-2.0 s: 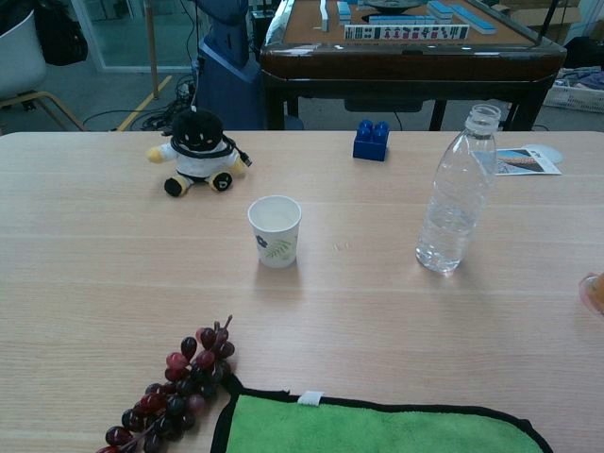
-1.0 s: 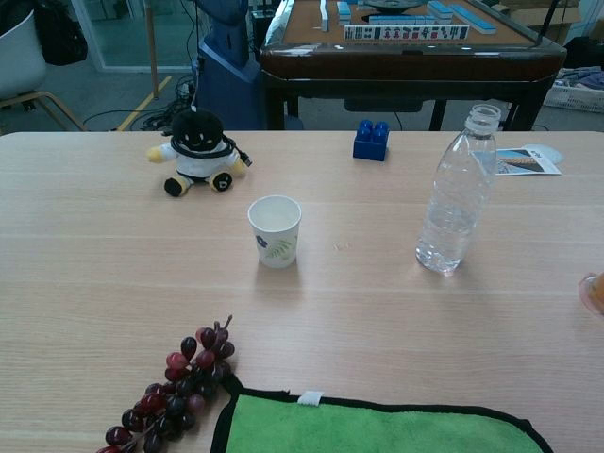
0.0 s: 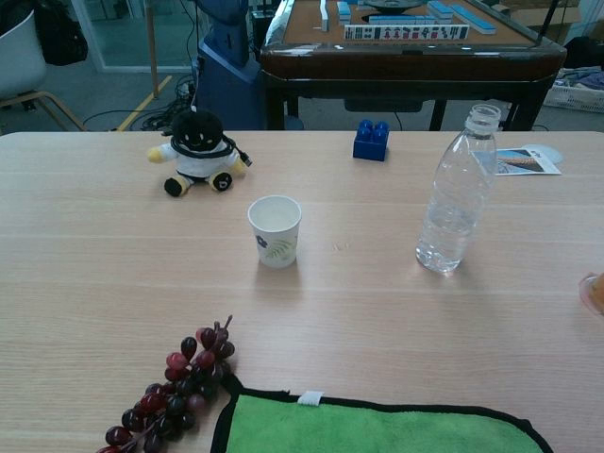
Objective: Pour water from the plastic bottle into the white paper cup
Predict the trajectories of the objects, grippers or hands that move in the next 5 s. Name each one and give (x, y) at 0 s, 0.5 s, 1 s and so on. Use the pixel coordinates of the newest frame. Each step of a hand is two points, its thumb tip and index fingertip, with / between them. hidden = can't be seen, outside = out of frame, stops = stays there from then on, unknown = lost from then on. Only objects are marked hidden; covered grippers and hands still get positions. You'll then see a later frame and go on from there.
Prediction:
clear plastic bottle: (459, 193) (459, 193) (459, 193) (459, 193) (459, 193) (459, 193) (451, 195) (440, 197) (432, 197) (413, 187) (376, 176)
five-fingered robot hand: outside outside outside (546, 210)/(534, 144) (509, 222)/(494, 159) (470, 232)/(456, 173) (442, 241)/(428, 185) (424, 243)/(411, 189) (410, 240)/(400, 191) (386, 225)/(388, 184) (359, 217)/(360, 173)

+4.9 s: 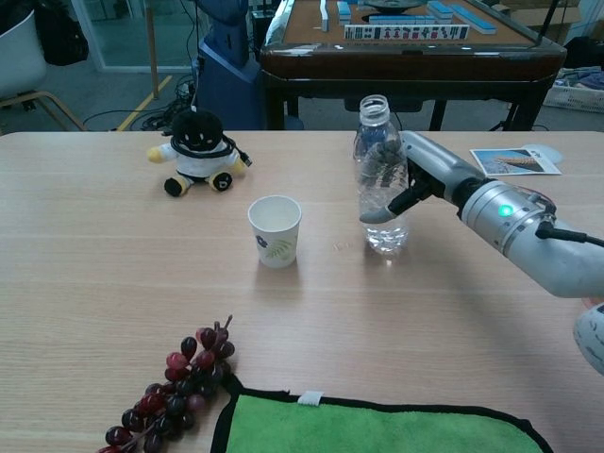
clear plastic bottle: (381, 177) (355, 172) (344, 168) (350, 168) (350, 173) (352, 174) (353, 172) (353, 170) (354, 166) (356, 161) (357, 157)
five-fingered robot hand: (361, 218)/(364, 174) (349, 214)/(343, 172) (350, 205)/(336, 167) (366, 200)/(346, 163) (371, 201)/(349, 165) (379, 200)/(352, 167) (383, 198)/(352, 169) (382, 194)/(351, 168) (382, 190)/(350, 165) (384, 184)/(350, 160) (386, 181)/(352, 156)

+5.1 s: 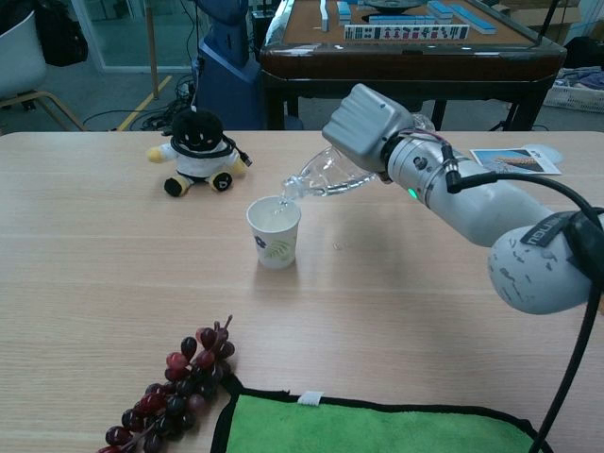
clear plastic bottle: (358, 157) (356, 169) (358, 174) (371, 173) (394, 180) (409, 186) stops
five-fingered robot hand: (386, 180)/(352, 156) (381, 196)/(357, 165) (366, 210)/(356, 174) (357, 215)/(358, 176) (370, 218)/(374, 179) (381, 223)/(384, 183) (387, 229)/(389, 187) (397, 233)/(391, 183) (435, 229)/(418, 157) (520, 226)/(492, 145) (592, 227)/(554, 140)

